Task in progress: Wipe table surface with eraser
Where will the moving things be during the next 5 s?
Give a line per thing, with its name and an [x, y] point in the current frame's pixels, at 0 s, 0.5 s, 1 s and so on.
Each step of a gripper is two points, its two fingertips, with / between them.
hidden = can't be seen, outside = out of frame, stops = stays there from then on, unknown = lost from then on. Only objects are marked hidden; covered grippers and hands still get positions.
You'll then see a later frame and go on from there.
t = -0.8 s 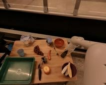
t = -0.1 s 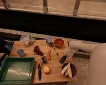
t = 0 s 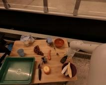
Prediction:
black eraser: [64, 59] [62, 55] [61, 54] [62, 55] [65, 55] [63, 53] [62, 54] [64, 55] [64, 54] [62, 55] [65, 55]
robot's right gripper: [66, 58]/[67, 58] [67, 54]/[67, 54] [62, 52]/[63, 53] [63, 54]/[64, 54] [68, 54]/[69, 55] [65, 51]/[66, 51] [63, 53]/[63, 53] [68, 54]/[69, 55] [66, 53]/[67, 53] [63, 54]/[63, 54] [67, 54]/[68, 54]

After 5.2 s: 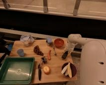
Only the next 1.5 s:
black eraser: [65, 55] [60, 54] [61, 55] [64, 56]
robot's right gripper: [67, 53]/[68, 54] [62, 53]/[63, 53] [64, 54]/[65, 54] [68, 54]/[68, 55]

